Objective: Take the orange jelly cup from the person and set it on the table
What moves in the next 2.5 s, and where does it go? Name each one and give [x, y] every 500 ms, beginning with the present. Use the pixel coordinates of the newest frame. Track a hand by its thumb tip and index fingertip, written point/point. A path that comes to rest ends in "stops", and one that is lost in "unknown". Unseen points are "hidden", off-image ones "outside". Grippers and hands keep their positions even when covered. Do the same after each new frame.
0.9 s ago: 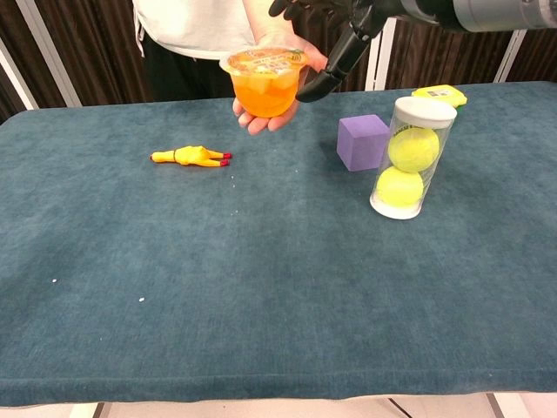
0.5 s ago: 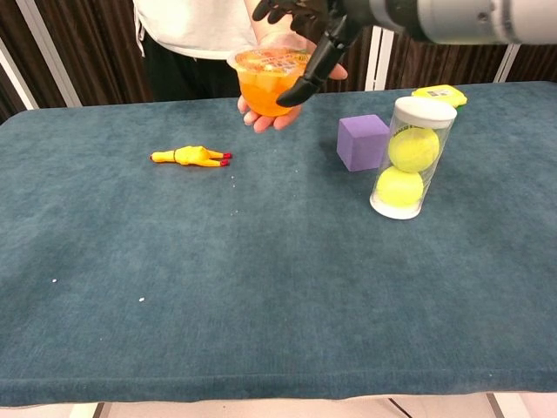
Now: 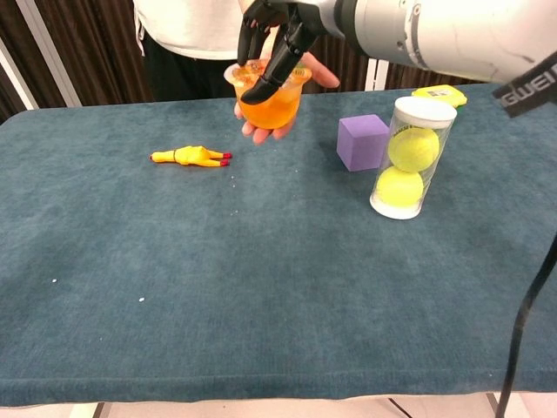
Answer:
orange jelly cup: [268, 92] [276, 73] [369, 52] [476, 231] [496, 265] [507, 285]
hand (human) on the left: [337, 84]/[278, 137] [345, 82]/[288, 118] [341, 74]/[281, 106] [343, 76]/[283, 112] [344, 79]/[284, 118] [345, 81]/[285, 122]
right hand (black robot hand): [244, 99]/[241, 64] [249, 78]/[271, 50] [356, 69]/[383, 30] [466, 254]/[463, 221] outside outside

